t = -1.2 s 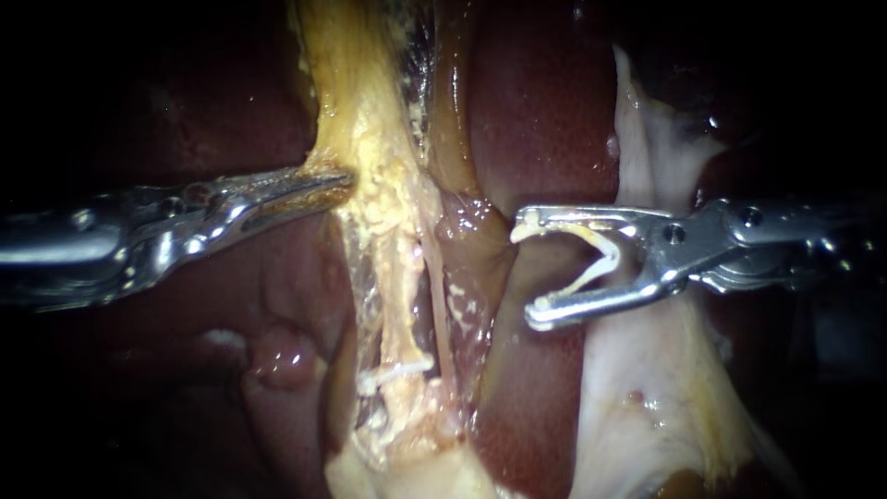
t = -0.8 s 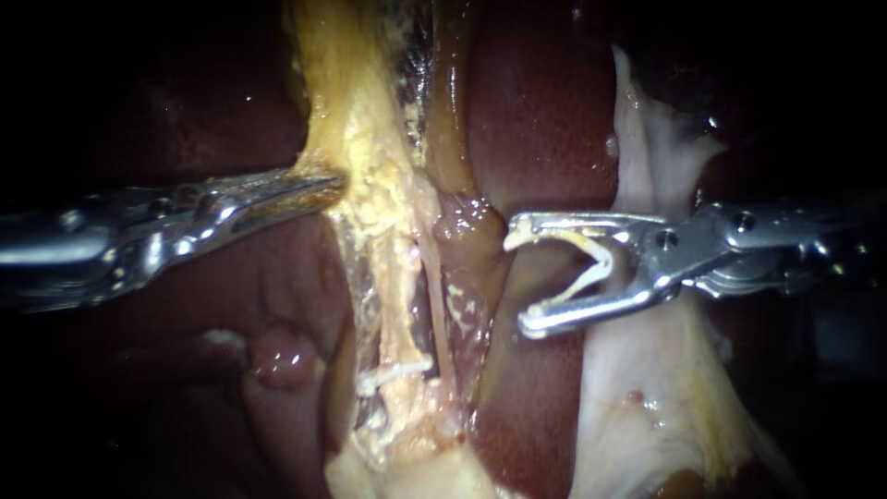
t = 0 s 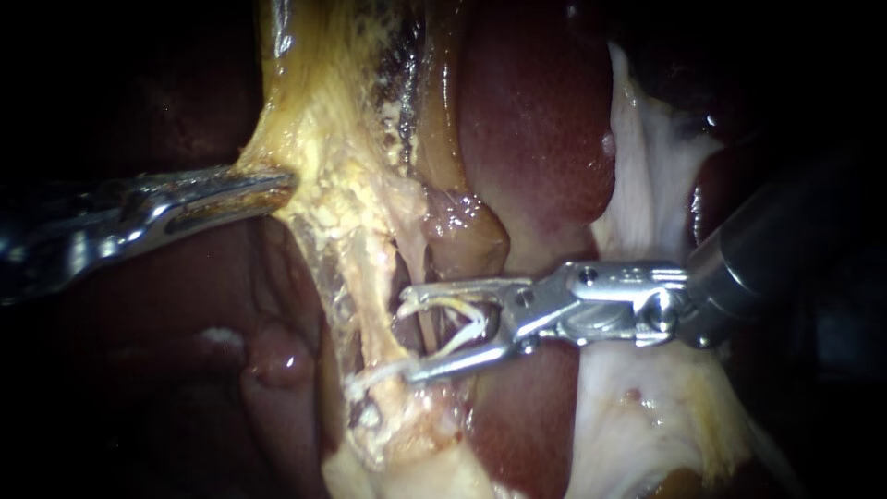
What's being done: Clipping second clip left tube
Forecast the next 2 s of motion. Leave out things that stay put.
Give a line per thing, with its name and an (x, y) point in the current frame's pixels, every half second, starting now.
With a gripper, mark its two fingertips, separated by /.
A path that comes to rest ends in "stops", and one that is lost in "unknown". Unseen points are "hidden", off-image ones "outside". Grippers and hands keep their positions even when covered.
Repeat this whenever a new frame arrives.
white surgical clip: (446, 327) (431, 327) (404, 347) (381, 363) (367, 371)
right gripper (clip applier): (403, 295)/(407, 377) (396, 296)/(393, 373) (381, 314)/(364, 395) (361, 332)/(339, 408) (337, 352)/(323, 399)

